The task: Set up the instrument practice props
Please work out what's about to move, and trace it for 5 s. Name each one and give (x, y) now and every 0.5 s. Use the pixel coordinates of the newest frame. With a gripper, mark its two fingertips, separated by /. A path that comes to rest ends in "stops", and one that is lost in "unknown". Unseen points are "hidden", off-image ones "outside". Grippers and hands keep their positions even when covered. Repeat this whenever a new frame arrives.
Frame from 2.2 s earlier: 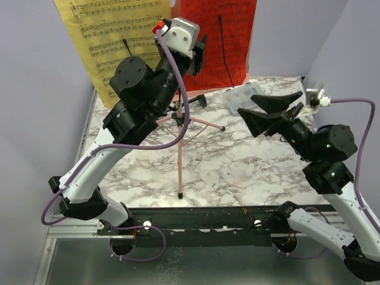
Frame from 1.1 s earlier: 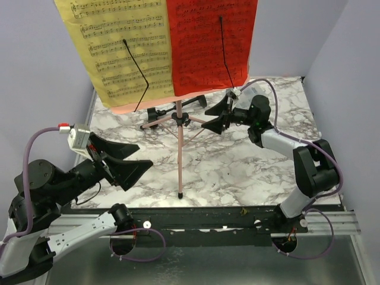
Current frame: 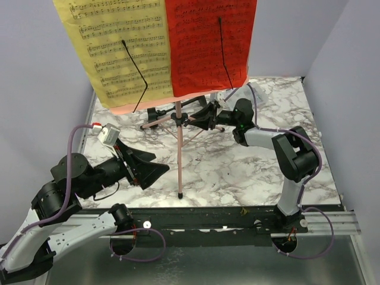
pink music stand: (167, 84) (167, 84) (164, 83) (158, 82) (143, 79) (122, 77) (103, 83) (103, 88) (104, 93) stops
yellow sheet music: (122, 48) (122, 48) (118, 48) (111, 45) (95, 41) (70, 37) (43, 37) (39, 38) (37, 39) stops
red sheet music: (210, 45) (210, 45) (206, 45) (200, 44) (182, 45) (156, 46) (118, 51) (108, 55) (101, 58) (98, 59) (98, 59)
robot's left gripper: (156, 156)/(169, 166) (171, 148)/(185, 156) (167, 126)/(181, 126) (163, 128)/(180, 126) (153, 133)/(173, 129) (134, 130)/(156, 126) (119, 141)/(141, 136) (112, 147)/(133, 142) (122, 156)/(141, 151) (135, 157)/(153, 153) (142, 155)/(161, 154)
robot's right gripper: (188, 123)/(189, 119) (188, 122)/(189, 118) (186, 122)/(188, 118) (183, 121)/(185, 117) (173, 121)/(176, 118) (158, 121)/(162, 118) (140, 127)/(144, 125) (133, 132)/(138, 131) (149, 158)/(163, 151) (172, 168)/(186, 159) (196, 165)/(211, 160)

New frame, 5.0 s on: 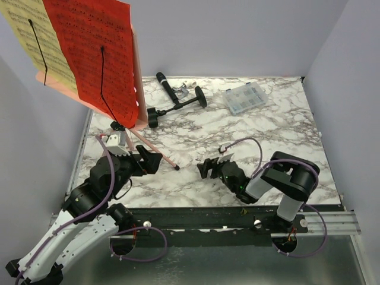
black microphone stand: (178, 107) (178, 107) (178, 107) (178, 107) (191, 113) (204, 119) (222, 129) (244, 146) (242, 147) (241, 148) (236, 150)
robot's left gripper: (142, 155)/(161, 154) (140, 151)/(160, 154) (134, 151)/(153, 155) (134, 151)/(153, 155) (134, 151)/(153, 155) (135, 151)/(155, 155) (140, 151)/(160, 154) (139, 151)/(159, 154) (138, 151)/(158, 154) (138, 151)/(157, 154) (135, 150)/(155, 154)
robot's right gripper: (197, 164)/(212, 159) (206, 138)/(214, 141) (190, 113)/(199, 99) (191, 107)/(191, 93) (184, 101)/(184, 97) (197, 107)/(198, 105) (222, 140)/(224, 138) (237, 148)/(240, 147) (231, 148)/(238, 147) (226, 146)/(244, 141) (224, 162)/(234, 152)

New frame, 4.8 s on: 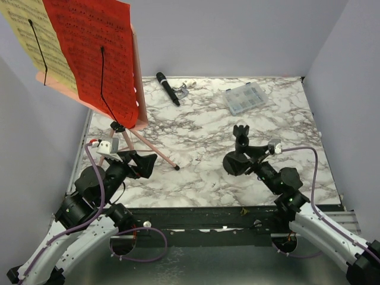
black microphone: (168, 89) (168, 89) (168, 89) (168, 89) (168, 89) (168, 89) (169, 89) (181, 97) (193, 127) (198, 146) (200, 148)
robot's left gripper: (136, 150)/(156, 154) (136, 151)/(156, 154) (182, 165)/(197, 173) (194, 162)/(214, 166) (193, 133)/(210, 127) (166, 111)/(178, 100) (168, 103)/(176, 97) (183, 110)/(188, 108) (194, 131)/(200, 130) (195, 161)/(201, 161) (191, 165)/(206, 165)
robot's right gripper: (226, 155)/(240, 146) (221, 164)/(231, 157) (227, 153)/(242, 152) (232, 158)/(246, 154) (238, 161)/(251, 156) (238, 162)/(251, 157) (239, 164)/(251, 162) (244, 164)/(254, 163) stops

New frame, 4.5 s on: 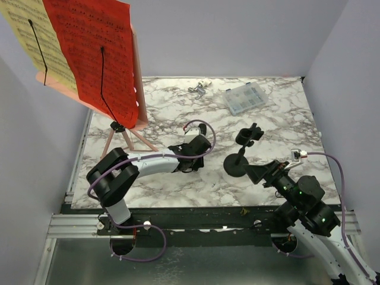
black microphone: (198, 146) (200, 148) (202, 151) (196, 162) (192, 169) (186, 175) (184, 170) (185, 165) (192, 166) (198, 169) (197, 168)
robot's left gripper: (195, 161)/(200, 161) (192, 165)/(206, 165) (200, 143)/(212, 145) (197, 154)/(204, 155) (197, 157)/(202, 159) (191, 163)/(195, 167) (185, 156)/(189, 159) (185, 152)/(189, 154) (189, 150)/(197, 153) (191, 146)/(203, 146) (198, 143)/(204, 143)
robot's right gripper: (244, 164)/(254, 165) (243, 164)/(253, 166) (244, 164)/(254, 165) (245, 163)/(255, 165) (243, 165)/(253, 164) (216, 177)/(223, 167) (185, 188)/(195, 173) (174, 171)/(182, 166) (183, 172)/(189, 168) (189, 175)/(194, 170) (190, 176)/(197, 170)

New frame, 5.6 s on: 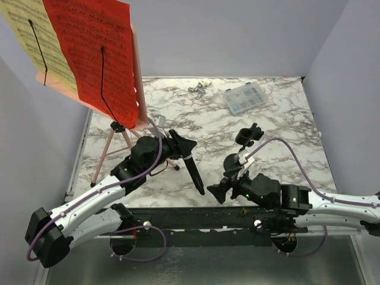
black microphone stand: (242, 151) (243, 146) (245, 142) (247, 138) (249, 136) (250, 136) (250, 135) (250, 135) (242, 137) (233, 140) (233, 148)
black microphone: (191, 164) (187, 166) (182, 167) (180, 170) (181, 174) (183, 177) (183, 178) (183, 179) (184, 178) (185, 178) (181, 187)
robot's left gripper: (188, 142)/(195, 142) (184, 143)/(191, 143) (178, 144)/(185, 144) (177, 147)/(185, 147) (181, 150)/(188, 151) (185, 153)/(192, 153) (185, 154)/(192, 155) (186, 156)/(193, 156) (187, 156)/(194, 156) (187, 156)/(194, 156) (185, 167)/(192, 167)
robot's right gripper: (208, 185)/(223, 173) (222, 183)/(234, 179) (236, 163)/(250, 165) (225, 151)/(240, 147) (231, 139)/(246, 136) (227, 140)/(245, 134) (236, 146)/(253, 144) (240, 135)/(257, 134) (232, 135)/(236, 134) (217, 139)/(221, 142) (224, 146)/(237, 151)

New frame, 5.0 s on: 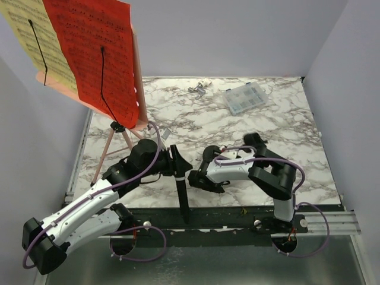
black microphone stand: (233, 148) (244, 153) (255, 153) (260, 153) (260, 153) (260, 153) (260, 153) (260, 153) (258, 150) (248, 140) (228, 131)
black microphone: (181, 187) (184, 180) (185, 178) (186, 178) (186, 179) stops
robot's left gripper: (185, 166)/(192, 166) (186, 158)/(194, 158) (187, 157)/(194, 157) (188, 157)/(195, 157) (187, 158)/(194, 158) stops
robot's right gripper: (224, 147)/(237, 152) (227, 153)/(246, 157) (232, 149)/(251, 154) (245, 127)/(263, 141) (250, 117)/(241, 131) (258, 104)/(252, 119) (254, 141)/(265, 157) (257, 141)/(262, 157) (257, 146)/(258, 150) (247, 134)/(251, 135) (223, 127)/(228, 127)

